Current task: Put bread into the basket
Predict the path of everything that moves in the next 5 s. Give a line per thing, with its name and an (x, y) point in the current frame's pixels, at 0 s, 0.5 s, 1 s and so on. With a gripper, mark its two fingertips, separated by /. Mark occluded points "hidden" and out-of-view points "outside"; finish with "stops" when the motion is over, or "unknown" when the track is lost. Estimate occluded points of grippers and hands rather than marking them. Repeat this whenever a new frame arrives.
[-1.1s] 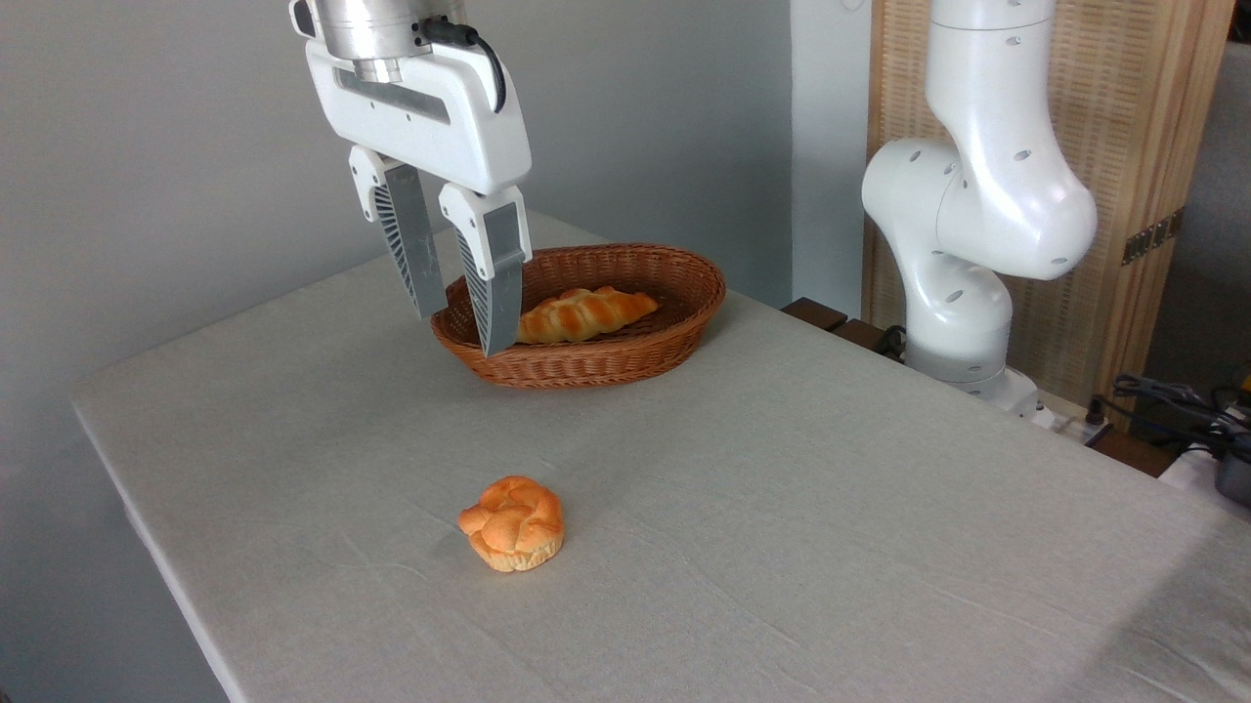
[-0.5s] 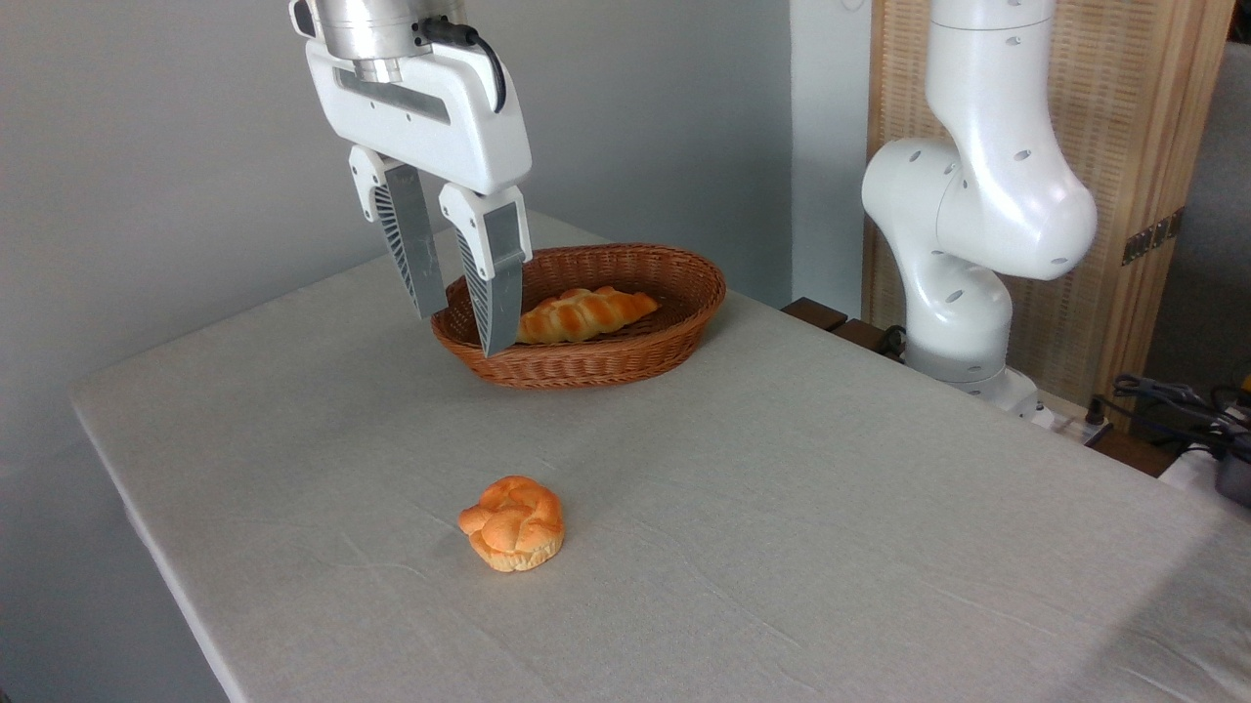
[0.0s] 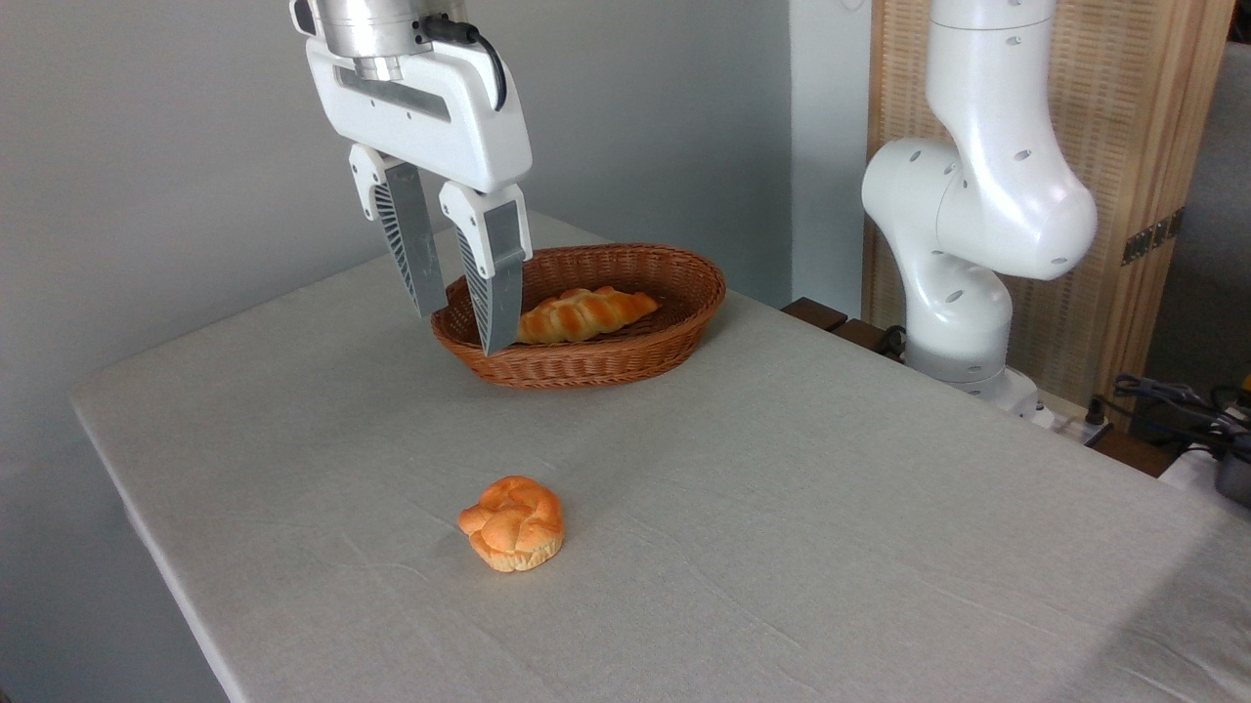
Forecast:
round orange bread bun: (514, 523) (514, 523) (514, 523) (514, 523) (514, 524) (512, 520) (508, 513) (498, 472) (476, 313) (540, 268) (536, 287)
robot gripper: (424, 320)/(487, 357) (419, 325)/(482, 364) (415, 343)/(484, 385) (461, 387)/(521, 431) (483, 466)/(526, 510) (494, 505)/(525, 548) (498, 513)/(520, 551) (496, 482)/(504, 496) (477, 321)/(485, 332) (538, 277)/(545, 285) (538, 298)/(546, 306)

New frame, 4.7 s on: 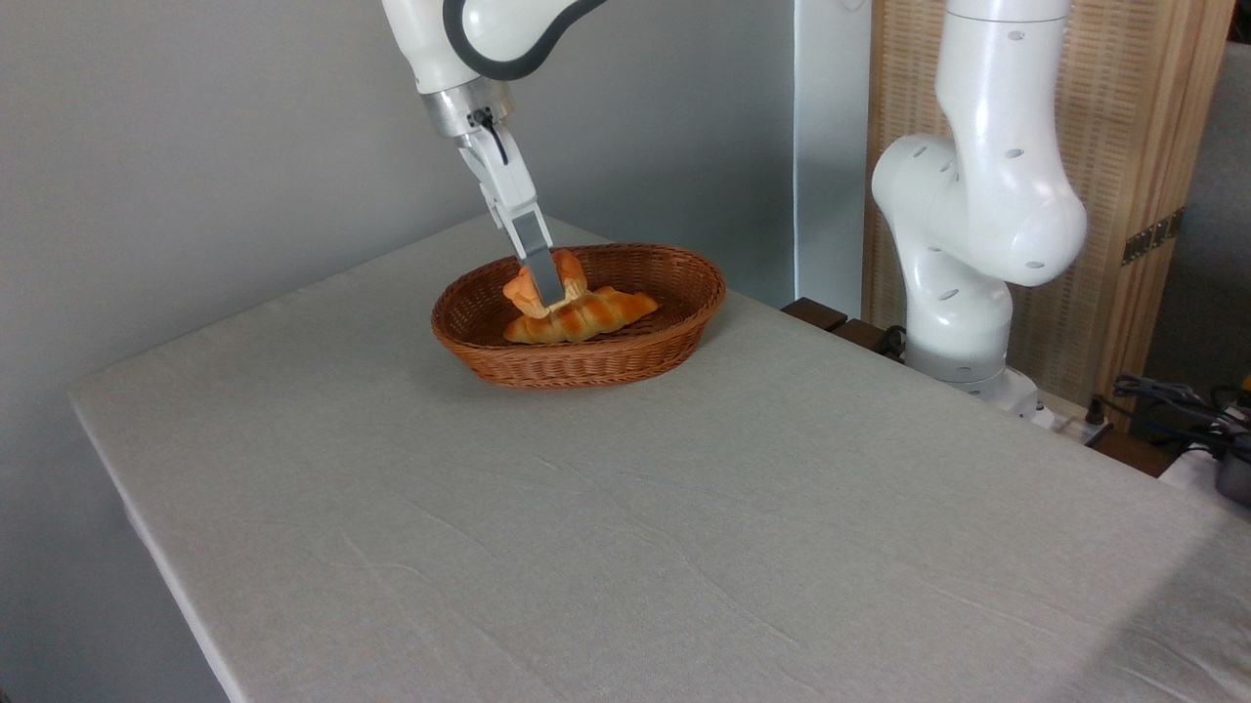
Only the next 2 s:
round orange bread bun: (545, 283) (530, 289) (534, 320) stops
robot gripper: (545, 295)/(553, 303) (534, 301)/(541, 309) (465, 291)/(502, 318) (430, 326)/(497, 365) (418, 326)/(481, 361)

